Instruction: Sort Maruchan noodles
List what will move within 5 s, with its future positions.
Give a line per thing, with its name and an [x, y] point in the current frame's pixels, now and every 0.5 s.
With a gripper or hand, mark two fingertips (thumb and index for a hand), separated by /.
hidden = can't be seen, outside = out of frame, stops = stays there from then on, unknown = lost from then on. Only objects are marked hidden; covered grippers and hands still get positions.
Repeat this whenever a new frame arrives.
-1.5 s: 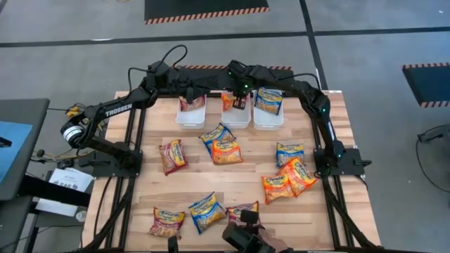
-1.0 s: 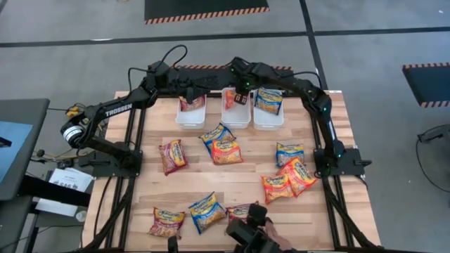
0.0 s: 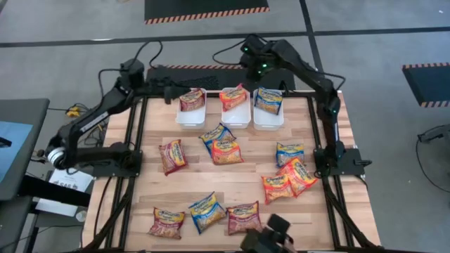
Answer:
maroon noodle packet: [244, 218] [244, 218] [244, 218] [244, 218] [243, 219] [243, 220] [241, 222] [239, 224] [242, 203] [239, 185] [233, 154]
robot's left gripper: [189, 87]/[190, 89] [180, 117]/[181, 119] [182, 136]/[182, 139] [181, 144]/[181, 147] [177, 154]/[178, 157] [177, 154]/[178, 157] [177, 153]/[179, 157] [177, 153]/[179, 157] [177, 152]/[179, 155] [181, 151]/[184, 156] [207, 142]/[209, 145]
robot's right gripper: [249, 81]/[253, 76] [253, 112]/[255, 107] [257, 164]/[259, 159] [256, 200]/[258, 194] [255, 219]/[259, 207] [248, 223]/[255, 213] [248, 220]/[254, 212] [250, 216]/[251, 216] [250, 205]/[250, 205] [248, 186]/[248, 186] [246, 155]/[246, 155]

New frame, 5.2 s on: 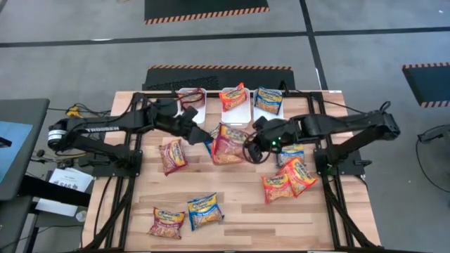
maroon noodle packet: [230, 142] [226, 138] [222, 134] [220, 132] [220, 130] [218, 128] [204, 113] [194, 98] [194, 98] [195, 102] [194, 106]
robot's left gripper: [211, 136]/[214, 138] [213, 126]/[215, 129] [213, 122]/[215, 124] [214, 122]/[214, 125] [213, 121]/[213, 122] [212, 120]/[212, 120] [199, 105]/[199, 105] [188, 88]/[188, 88] [195, 92]/[195, 92] [191, 98]/[192, 99] [187, 101]/[191, 103]
robot's right gripper: [244, 146]/[244, 146] [241, 139]/[241, 139] [236, 136]/[237, 136] [229, 136]/[229, 136] [229, 132]/[229, 132] [228, 129]/[230, 127] [238, 109]/[240, 106] [257, 76]/[260, 72] [263, 66]/[266, 63] stops

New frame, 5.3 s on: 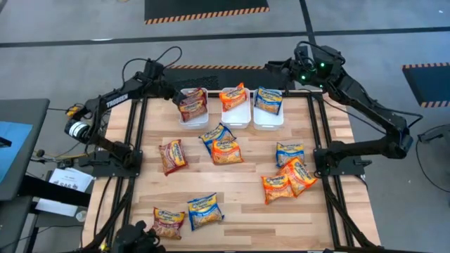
blue noodle packet: [290, 155] [290, 155] [290, 155] [290, 155] [290, 155] [290, 155] [293, 155] [296, 154] [289, 148] [277, 139] [266, 125]
robot's left gripper: [183, 94]/[187, 97] [185, 79]/[187, 82] [187, 106]/[186, 111] [186, 135]/[186, 141] [187, 134]/[188, 141] [187, 134]/[187, 141] [186, 135]/[186, 142] [186, 135]/[187, 142] [186, 134]/[187, 142] stops
robot's right gripper: [265, 65]/[268, 62] [260, 78]/[263, 73] [257, 121]/[261, 117] [251, 155]/[257, 149] [274, 150]/[283, 144] [280, 153]/[288, 147] [279, 156]/[286, 149] [283, 155]/[286, 152] [284, 152]/[284, 152] [281, 140]/[281, 140] [265, 113]/[265, 113]

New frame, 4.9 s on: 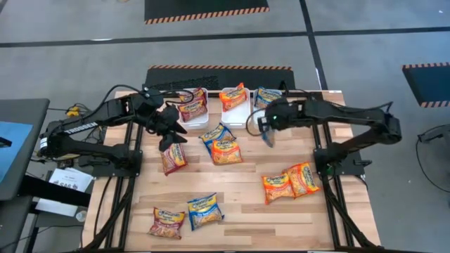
blue noodle packet: [267, 132] [263, 98] [269, 104] [267, 107] [269, 107] [269, 105] [268, 104] [268, 104] [269, 104] [269, 104] [274, 101]
robot's left gripper: [187, 133]/[187, 140] [187, 128]/[188, 136] [185, 120]/[187, 128] [185, 119]/[187, 127] [184, 119]/[187, 126] [184, 119]/[186, 127] [184, 117]/[187, 124] [182, 109]/[186, 117] stops
robot's right gripper: [269, 121]/[269, 121] [263, 91]/[263, 91] [264, 96]/[264, 96] [259, 98]/[261, 98] [264, 99]/[270, 95] [264, 95]/[267, 88] [270, 98]/[270, 90] [268, 103]/[267, 96] [268, 99]/[268, 98] [274, 99]/[274, 98] [278, 91]/[278, 90]

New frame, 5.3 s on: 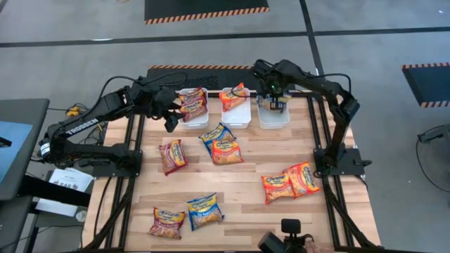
hand on the right: [304, 248]/[308, 240] [305, 247]/[309, 237] [304, 246]/[308, 234] [297, 245]/[300, 232] [292, 247]/[294, 235] outside outside outside outside outside outside
robot's left gripper: [182, 108]/[185, 115] [182, 108]/[185, 115] [182, 108]/[185, 115] [182, 108]/[185, 115] [183, 110]/[186, 117] [183, 110]/[186, 117] [183, 110]/[186, 117] [183, 110]/[186, 117] [182, 117]/[185, 124] [190, 127]/[193, 134] [203, 131]/[204, 138]
robot's right gripper: [276, 95]/[276, 95] [277, 97]/[277, 97] [280, 90]/[280, 90] [276, 92]/[276, 92] [271, 96]/[271, 94] [274, 95]/[272, 88] [265, 116]/[268, 111] [275, 121]/[279, 118] [265, 127]/[268, 123] [266, 152]/[268, 147] [262, 159]/[265, 154]

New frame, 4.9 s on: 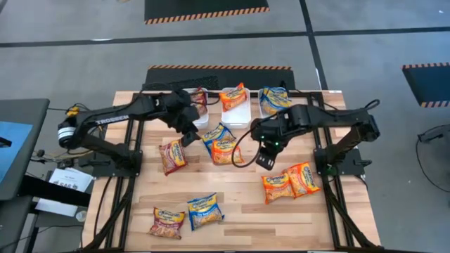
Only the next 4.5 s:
orange noodle packet: [226, 152] [226, 152] [226, 152] [227, 154] [230, 156] [232, 158] [233, 153] [232, 145] [230, 140] [229, 139]
robot's left gripper: [199, 132]/[201, 138] [215, 132]/[217, 139] [220, 137]/[222, 144] [222, 140]/[223, 146] [223, 145]/[224, 150] [224, 150]/[224, 150] [230, 150]/[230, 150] [235, 142]/[235, 142] [236, 134]/[236, 134] [232, 135]/[232, 135]

